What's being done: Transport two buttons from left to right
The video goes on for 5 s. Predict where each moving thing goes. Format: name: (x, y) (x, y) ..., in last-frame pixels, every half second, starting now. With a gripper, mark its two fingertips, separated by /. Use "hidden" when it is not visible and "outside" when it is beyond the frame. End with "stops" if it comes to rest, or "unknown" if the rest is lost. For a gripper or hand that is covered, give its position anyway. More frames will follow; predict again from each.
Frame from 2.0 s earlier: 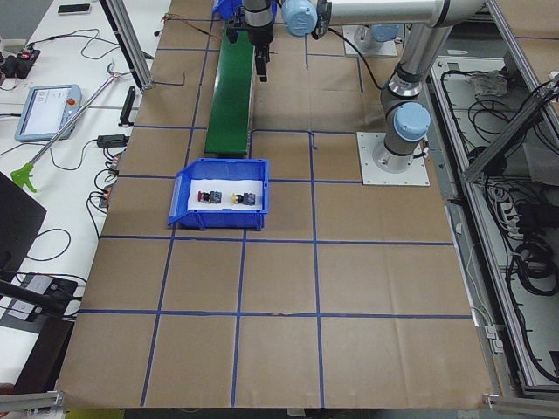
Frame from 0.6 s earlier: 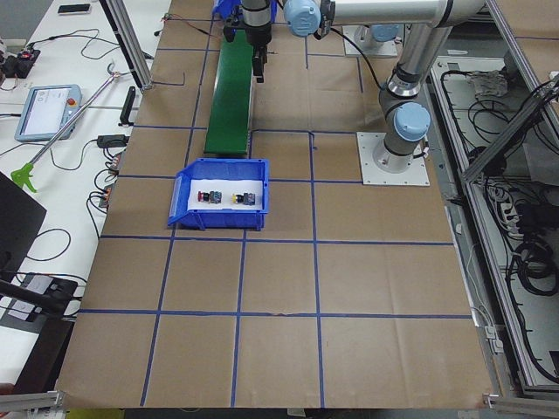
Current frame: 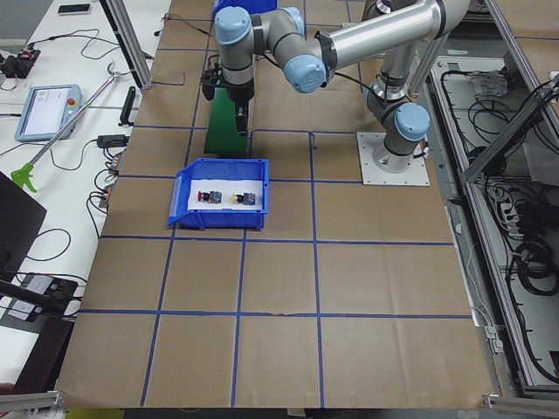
yellow push button: (244, 199) (244, 199) (244, 199) (244, 199) (244, 199) (244, 200) (243, 194) (242, 182) (239, 162) (233, 130) (228, 111)
robot's left gripper: (246, 129)/(247, 108) (241, 172)/(242, 148) (238, 188)/(239, 165) (237, 201)/(240, 179) (241, 208)/(244, 187) (243, 209)/(246, 191) (242, 205)/(243, 195) (242, 192)/(243, 183) (237, 170)/(239, 160) (229, 134)/(231, 125) (234, 101)/(236, 94)

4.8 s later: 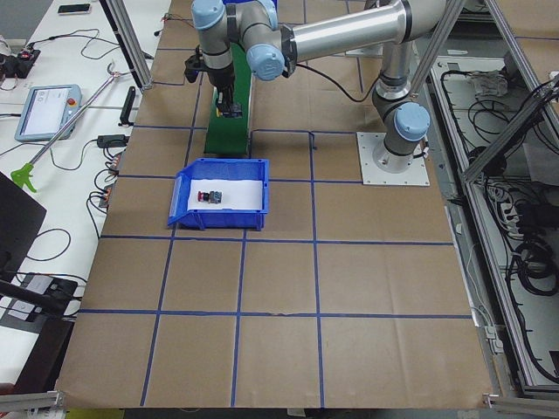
yellow push button: (229, 110) (228, 114) (226, 117) (225, 120) (226, 116) (226, 112) (227, 108) (227, 106) hidden hidden (229, 91)
robot's left gripper: (231, 107)/(233, 99) (232, 108)/(234, 101) (225, 119)/(227, 112) (224, 124)/(227, 113) (221, 117)/(225, 101) (225, 99)/(229, 82) (219, 109)/(224, 90) (220, 156)/(225, 134) (217, 186)/(221, 163) (212, 198)/(217, 175) (216, 206)/(220, 184)

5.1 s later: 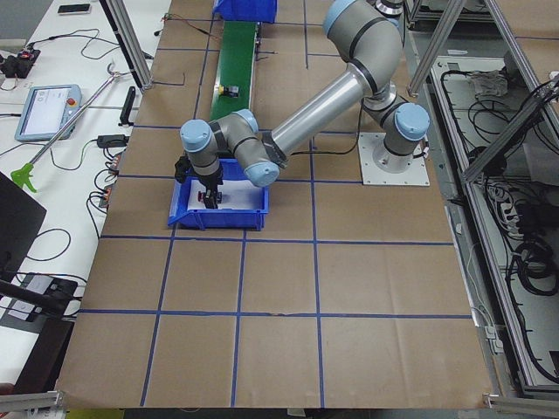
yellow push button: (229, 91) (229, 87) (230, 84) (230, 80) (231, 76) (231, 73) (231, 70) (231, 66) hidden hidden hidden
red push button: (210, 197) (210, 197) (209, 194) (207, 188) (205, 182) (209, 159) (214, 135) (218, 110) (224, 109) (225, 113) (226, 118)
robot's left gripper: (216, 207)/(220, 185) (213, 210)/(218, 189) (211, 208)/(215, 193) (209, 203)/(211, 193) (210, 186)/(212, 176) (221, 162)/(223, 152) (222, 145)/(223, 135) (225, 112)/(226, 103) (232, 107)/(233, 99) (230, 120)/(231, 112) (229, 126)/(230, 118)
robot's right gripper: outside outside outside outside outside outside outside (269, 1)/outside (256, 16)/(257, 6) (250, 29)/(252, 19) (246, 34)/(248, 24)

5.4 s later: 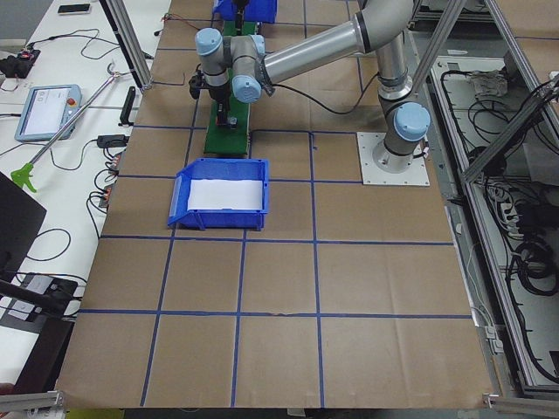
red push button: (226, 121) (227, 117) (227, 113) (227, 109) (228, 106) (228, 102) (229, 98) (229, 94) (230, 90) (231, 85) (231, 82)
robot's left gripper: (228, 127)/(229, 114) (229, 114)/(231, 96) (251, 88)/(252, 71) (265, 75)/(268, 57) (263, 78)/(267, 60) stops
robot's right gripper: (242, 35)/(244, 25) (240, 37)/(243, 27) (238, 41)/(240, 31) (239, 46)/(241, 37) (240, 47)/(242, 39) (239, 29)/(240, 24) outside outside outside (266, 1)/outside (268, 6)/(268, 2)

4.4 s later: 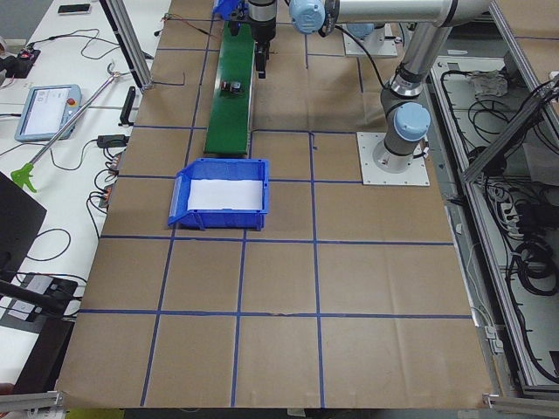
red push button: (231, 86) (231, 83) (231, 79) (232, 75) (232, 72) (233, 68) (233, 65) (234, 61) (234, 58) (235, 54) (235, 50)
robot's right gripper: outside (268, 6)/(268, 1) (267, 6)/outside outside outside outside (239, 10)/outside (240, 29)/(241, 17) (239, 36)/(241, 26) (236, 41)/(239, 31) (235, 45)/(238, 35)

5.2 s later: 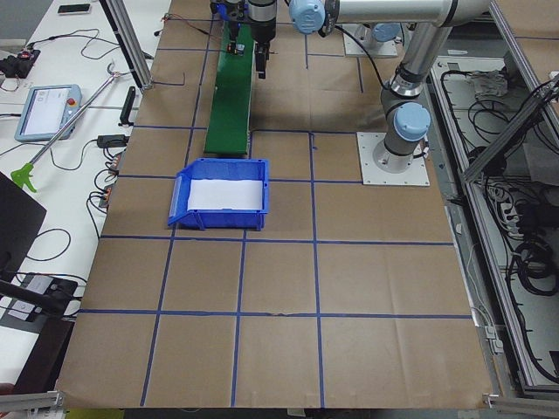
red push button: (235, 48) (236, 41) (236, 33) (237, 29) hidden hidden hidden hidden hidden hidden hidden
robot's right gripper: (236, 46)/(238, 36) (237, 49)/(240, 39) (239, 45)/(240, 40) (239, 11)/(240, 6) outside outside outside (243, 3)/outside (244, 3)/outside outside outside

